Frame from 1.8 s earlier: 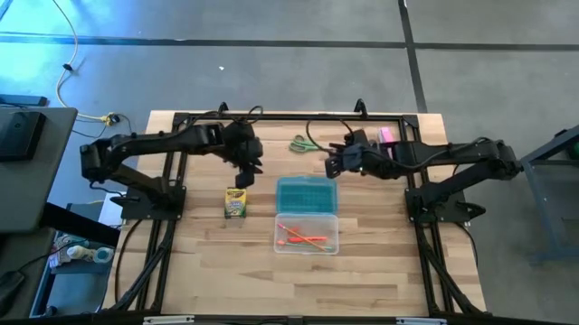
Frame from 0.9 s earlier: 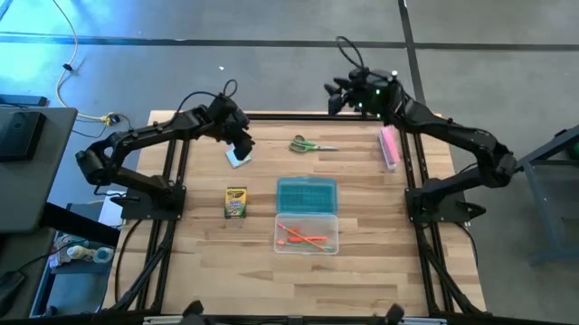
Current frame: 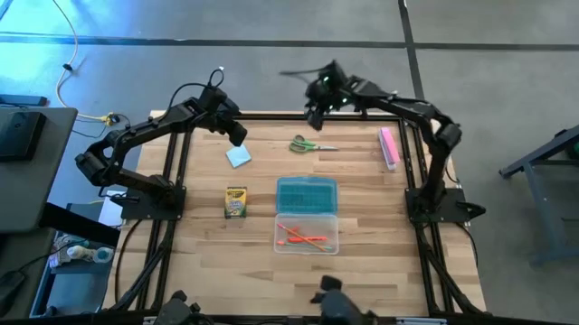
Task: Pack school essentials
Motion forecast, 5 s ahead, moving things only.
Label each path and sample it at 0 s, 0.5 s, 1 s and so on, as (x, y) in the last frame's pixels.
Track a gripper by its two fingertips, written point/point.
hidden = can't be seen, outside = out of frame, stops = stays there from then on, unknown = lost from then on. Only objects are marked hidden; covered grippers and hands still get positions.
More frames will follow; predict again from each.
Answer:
green-handled scissors: (309, 145) (309, 145) (309, 145) (310, 147) (311, 148) (313, 148) (318, 149) stops
robot's right gripper: (301, 115)/(304, 107) (294, 140)/(295, 132) (295, 148)/(298, 140) (300, 149)/(303, 142) (304, 148)/(304, 146) (304, 148)/(305, 147) (309, 145)/(310, 144) (310, 145)/(310, 145) (310, 146)/(310, 146) (312, 140)/(312, 140) (314, 132)/(317, 130)

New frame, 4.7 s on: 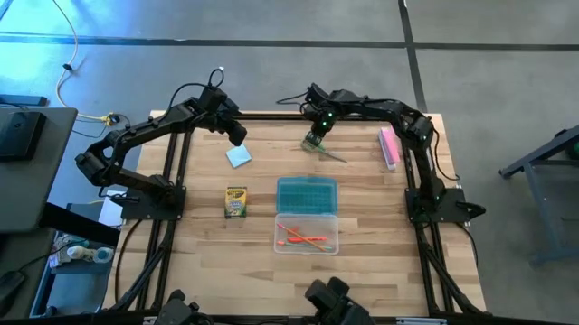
green-handled scissors: (321, 151) (321, 150) (321, 150) (321, 150) (321, 150) (311, 155) (297, 190) (296, 222) (301, 232) stops
robot's left gripper: (240, 126)/(244, 130) (240, 126)/(244, 130) (240, 126)/(244, 130) (241, 126)/(244, 129) (241, 126)/(244, 129) (241, 126)/(244, 129) (237, 133)/(241, 136) (239, 152)/(242, 157) (242, 164)/(244, 169) stops
robot's right gripper: (313, 136)/(313, 136) (312, 136)/(316, 132) (311, 135)/(315, 131) (313, 138)/(315, 136) (315, 138)/(315, 138) (302, 141)/(302, 141) (281, 177)/(281, 177) (282, 212)/(282, 212) (284, 225)/(284, 225) (287, 229)/(287, 225) (289, 220)/(289, 213)

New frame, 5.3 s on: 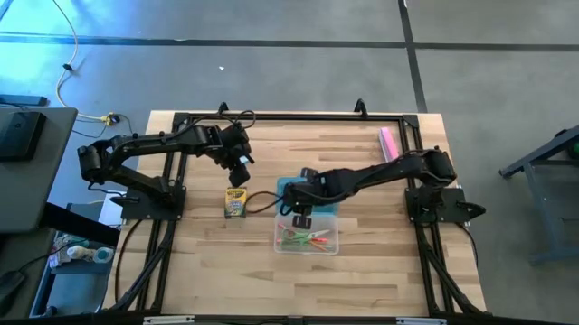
robot's left gripper: (241, 164)/(245, 173) (240, 161)/(246, 172) (240, 161)/(246, 172) (248, 154)/(256, 164) (256, 140)/(265, 149) (255, 140)/(265, 147) (255, 142)/(265, 149) (254, 143)/(264, 147) (243, 146)/(256, 147) (232, 157)/(246, 152) (227, 159)/(245, 149)
robot's right gripper: (293, 204)/(294, 197) (309, 177)/(311, 170) (329, 163)/(332, 157) (355, 151)/(358, 146) (367, 152)/(371, 148) (370, 157)/(374, 154) stops

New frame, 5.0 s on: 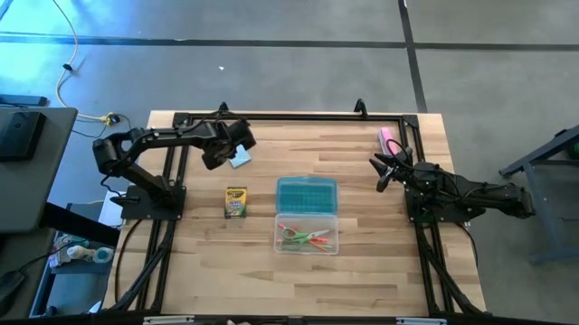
light blue sticky note pad: (238, 156) (238, 156) (237, 157) (236, 158) (235, 159) (235, 159) (236, 158) (241, 156) (264, 155) (292, 167) (305, 200)
robot's left gripper: (227, 159)/(245, 149) (230, 161)/(248, 150) (230, 163)/(248, 152) (225, 161)/(244, 151) (226, 164)/(244, 155) (227, 164)/(245, 155) (226, 163)/(244, 157) (233, 159)/(248, 155) (261, 150)/(274, 152) (294, 162)/(301, 175) (303, 195)/(305, 212)

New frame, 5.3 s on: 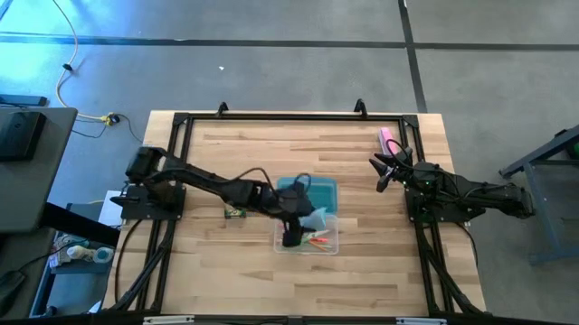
light blue sticky note pad: (313, 219) (315, 225) (317, 231) stops
robot's left gripper: (316, 211)/(316, 230) (315, 223)/(316, 240) (311, 224)/(313, 245) (306, 211)/(310, 234) (261, 185)/(279, 201) (239, 180)/(261, 189) (225, 188)/(249, 189) (222, 201)/(245, 200) (224, 204)/(246, 203) (226, 206)/(248, 206) (228, 204)/(245, 207)

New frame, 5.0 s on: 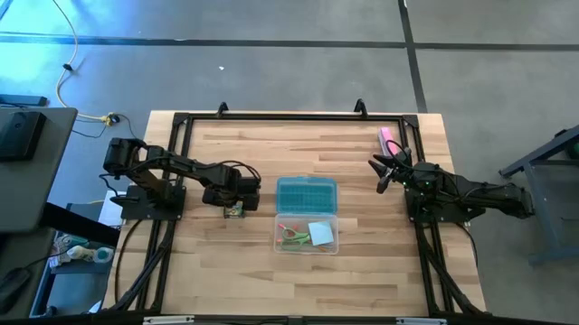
yellow and green crayon box: (235, 202) (250, 195) (280, 196) (303, 215) (304, 229) (303, 236) stops
robot's left gripper: (228, 204)/(245, 207) (245, 198)/(258, 206) (275, 190)/(283, 205) (302, 207)/(305, 226) (298, 223)/(299, 242) (300, 225)/(302, 243) (301, 225)/(300, 248) (297, 201)/(298, 225) (271, 179)/(279, 201) (249, 193)/(262, 209) (262, 200)/(275, 212)

